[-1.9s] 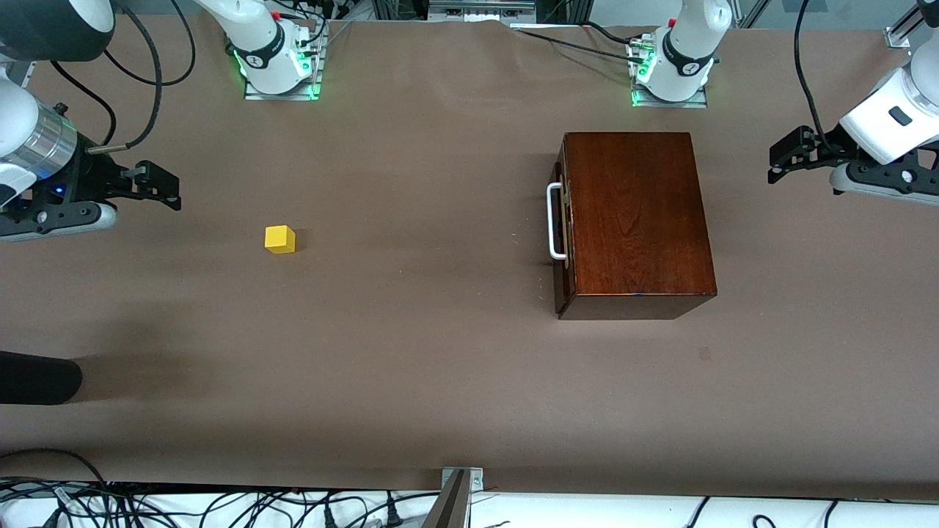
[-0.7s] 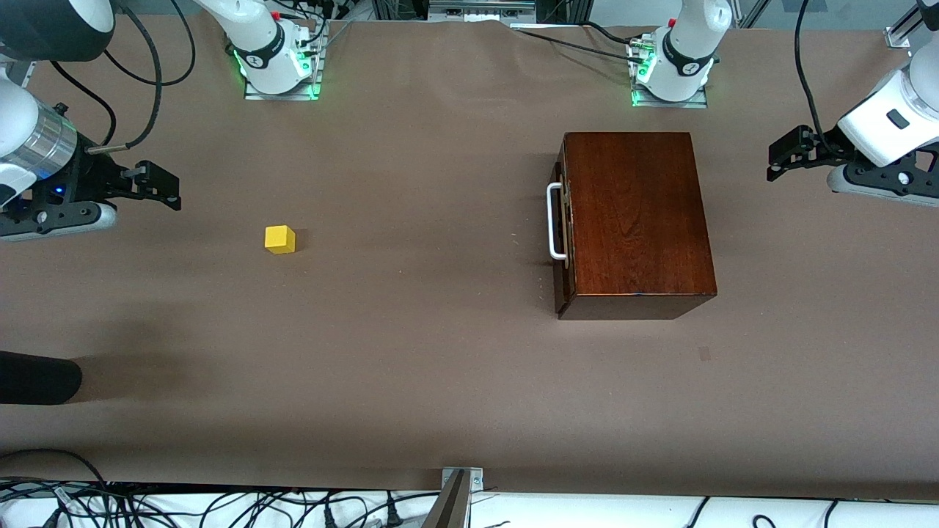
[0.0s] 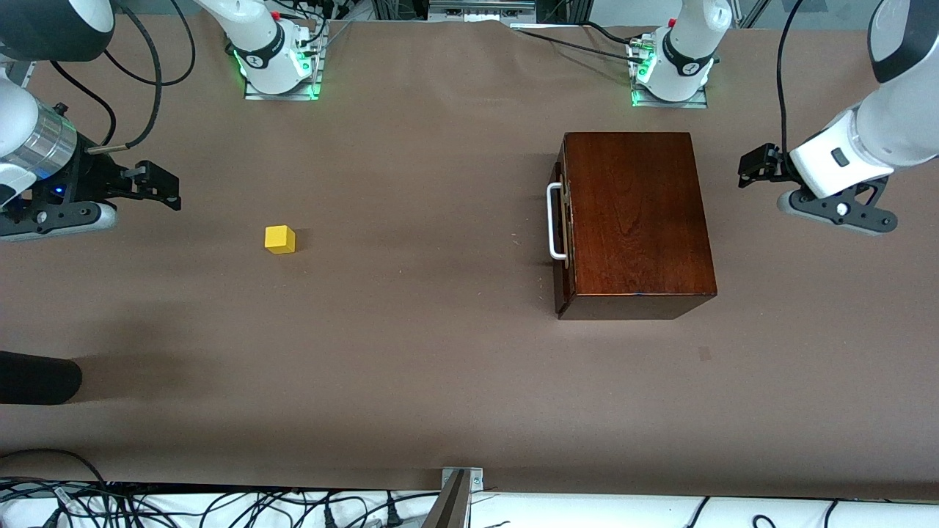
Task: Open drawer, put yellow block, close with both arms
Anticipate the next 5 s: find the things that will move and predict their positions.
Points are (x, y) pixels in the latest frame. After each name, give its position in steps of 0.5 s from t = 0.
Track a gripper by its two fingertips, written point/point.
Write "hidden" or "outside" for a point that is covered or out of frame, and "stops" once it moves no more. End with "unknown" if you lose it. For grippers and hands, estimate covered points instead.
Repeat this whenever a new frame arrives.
wooden drawer with white handle: (607, 221) (607, 221) (607, 221) (607, 221) (607, 221) (607, 221) (603, 221) (574, 221) (557, 221) (549, 221) (549, 221)
robot's left gripper: (746, 180)/(802, 195) (668, 177)/(723, 187) (542, 189)/(593, 191) (524, 207)/(569, 207) (519, 214)/(561, 213) (516, 216)/(555, 214) (508, 219)/(547, 217) (480, 217)/(520, 216) (465, 217)/(505, 216) (446, 212)/(488, 212) (491, 211)/(537, 213)
robot's right gripper: (118, 213)/(177, 206) (118, 213)/(177, 206) (126, 223)/(184, 215) (151, 243)/(205, 235) (203, 274)/(249, 266) (235, 274)/(275, 267) (246, 257)/(284, 252) (251, 248)/(288, 244) (252, 245)/(289, 242) (254, 244)/(290, 241) (263, 245)/(288, 243)

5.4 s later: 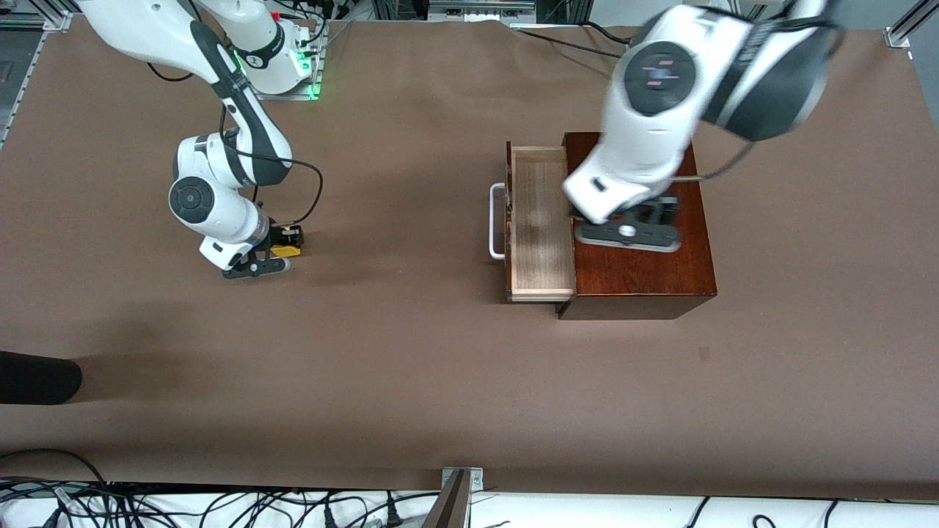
yellow block: (285, 243) (308, 234) hidden (516, 177) (534, 170) (533, 178) (530, 186) stops
robot's left gripper: (590, 220)/(645, 226) (725, 212)/(786, 217) (749, 197)/(809, 201) (754, 189)/(812, 191) stops
robot's right gripper: (274, 248)/(296, 245) (293, 242)/(319, 233) (403, 218)/(426, 202) (501, 191)/(516, 171) (537, 177)/(544, 158) (537, 190)/(540, 171) (535, 198)/(536, 179) (533, 200)/(534, 181) (533, 201)/(533, 181) (541, 211)/(542, 177) (525, 214)/(536, 177)

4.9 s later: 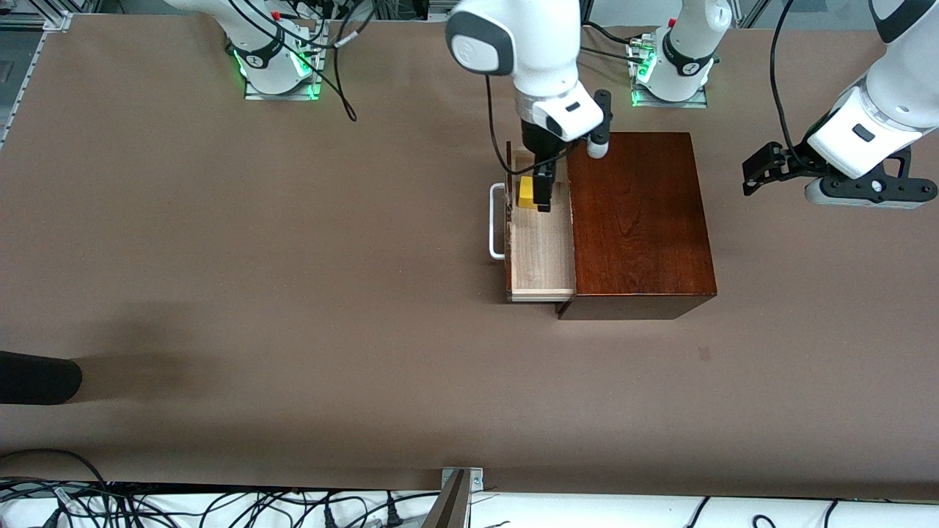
wooden drawer with white handle: (549, 221) (549, 221) (549, 221) (549, 221) (549, 221) (549, 221) (552, 221) (562, 221) (578, 221) (607, 221) (607, 221)
robot's left gripper: (749, 187)/(807, 191) (723, 157)/(778, 172) (632, 115)/(667, 156) (548, 130)/(569, 177) (473, 174)/(484, 217) (476, 199)/(471, 240) (495, 207)/(488, 246) (501, 208)/(494, 247) (522, 202)/(518, 243) (548, 201)/(546, 242) (549, 199)/(550, 241)
robot's right gripper: (545, 210)/(551, 175) (421, 257)/(455, 215) (246, 275)/(304, 238) (125, 252)/(189, 223) (105, 194)/(165, 171) (102, 195)/(160, 175) (110, 199)/(167, 180) (111, 218)/(169, 199) (104, 217)/(163, 202) (113, 197)/(170, 187) (113, 197)/(170, 187)

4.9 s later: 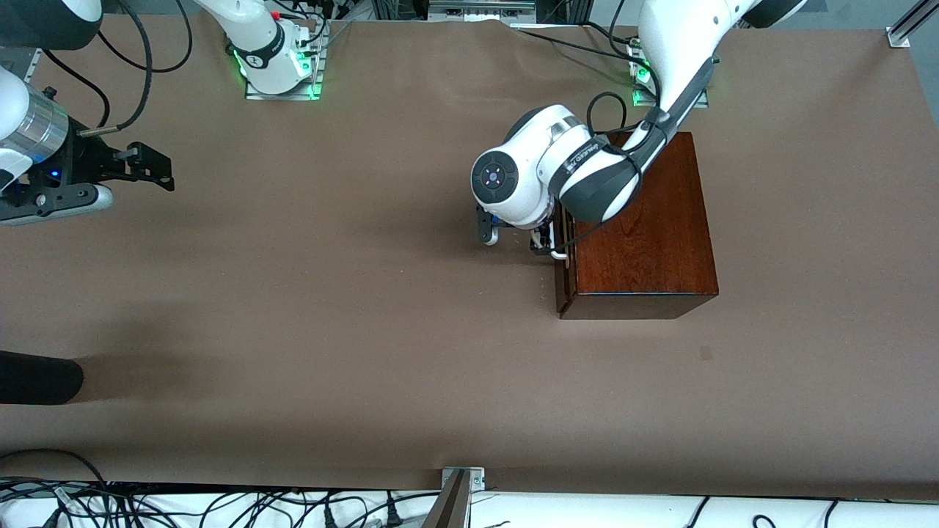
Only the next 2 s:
robot's left gripper: (549, 200)/(549, 241) (582, 196)/(593, 243) (682, 199)/(719, 246) (752, 198)/(815, 219) (789, 176)/(851, 182)

